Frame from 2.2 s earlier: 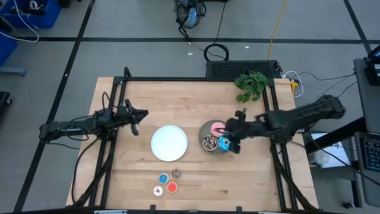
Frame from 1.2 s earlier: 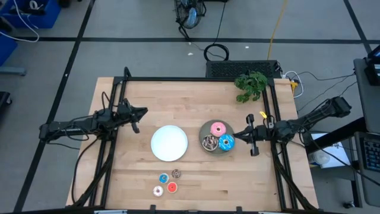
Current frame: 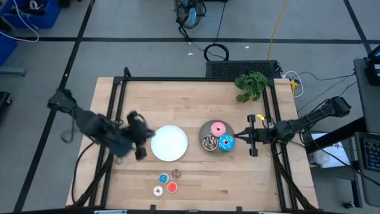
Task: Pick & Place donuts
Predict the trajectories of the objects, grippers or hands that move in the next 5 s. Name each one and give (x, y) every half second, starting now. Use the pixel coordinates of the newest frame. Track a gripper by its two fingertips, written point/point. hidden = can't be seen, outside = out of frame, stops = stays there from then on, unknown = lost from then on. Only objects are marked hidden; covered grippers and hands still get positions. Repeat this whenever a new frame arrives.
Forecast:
small white donut: (158, 191) hidden hidden (158, 191) (158, 191) (158, 191) (158, 191) (158, 191) hidden hidden (174, 138)
robot's left gripper: (156, 134)/(157, 136) (162, 175)/(162, 177) (155, 185)/(156, 187) (157, 188)/(158, 195) (156, 183)/(158, 192) (157, 184)/(159, 193) (158, 184)/(159, 190) (156, 189)/(156, 190) (160, 163)/(160, 164) (171, 134)/(171, 135) (170, 134)/(170, 136)

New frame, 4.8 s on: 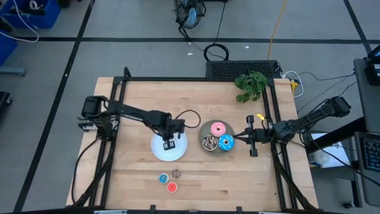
robot's left gripper: (170, 135)/(170, 136) (171, 132)/(172, 139) (170, 130)/(172, 139) (170, 135)/(172, 144) (165, 141)/(166, 144) (165, 152)/(165, 154) (164, 156)/(164, 158) (166, 159)/(166, 160) (169, 165)/(169, 167) (170, 173)/(170, 175) (169, 181)/(167, 188)

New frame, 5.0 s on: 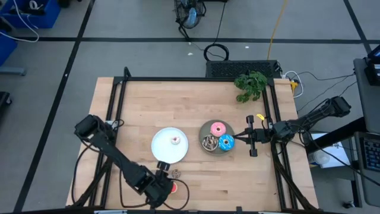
robot's left gripper: (169, 181)/(167, 188) (167, 180)/(164, 189) (164, 177)/(162, 186) (165, 178)/(163, 187) (165, 179)/(164, 184) (163, 179)/(163, 180) (166, 168)/(165, 170) (161, 151)/(161, 153) (157, 147)/(157, 149) (164, 148)/(164, 150) (163, 147)/(163, 149)

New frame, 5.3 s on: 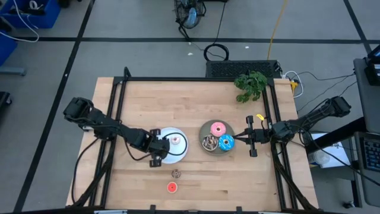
robot's left gripper: (163, 149)/(163, 151) (163, 151)/(163, 153) (162, 148)/(163, 155) (166, 147)/(167, 155) (174, 150)/(174, 155) (172, 156)/(172, 157) (182, 171)/(181, 175) (174, 188)/(171, 196) stops

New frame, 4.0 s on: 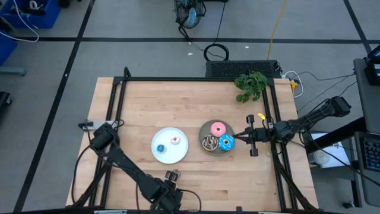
robot's left gripper: (174, 190)/(171, 197) (173, 188)/(170, 195) (174, 188)/(172, 195) (171, 190)/(170, 191) (166, 176)/(165, 178) (162, 152)/(162, 153) (172, 148)/(172, 149) (171, 153)/(171, 154) (173, 152)/(172, 158) (174, 152)/(173, 160) (178, 157)/(177, 161)

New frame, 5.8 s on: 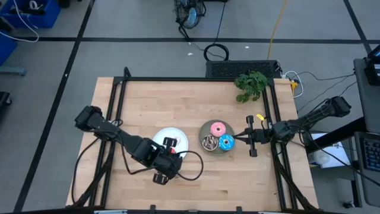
robot's left gripper: (175, 162)/(175, 162) (185, 166)/(185, 166) (179, 175)/(177, 179) (177, 173)/(174, 181) (177, 174)/(175, 180) (176, 178)/(175, 179) (183, 166)/(183, 167) (185, 157)/(184, 157) (182, 149)/(182, 150) (181, 146)/(180, 148) (180, 140)/(178, 148)

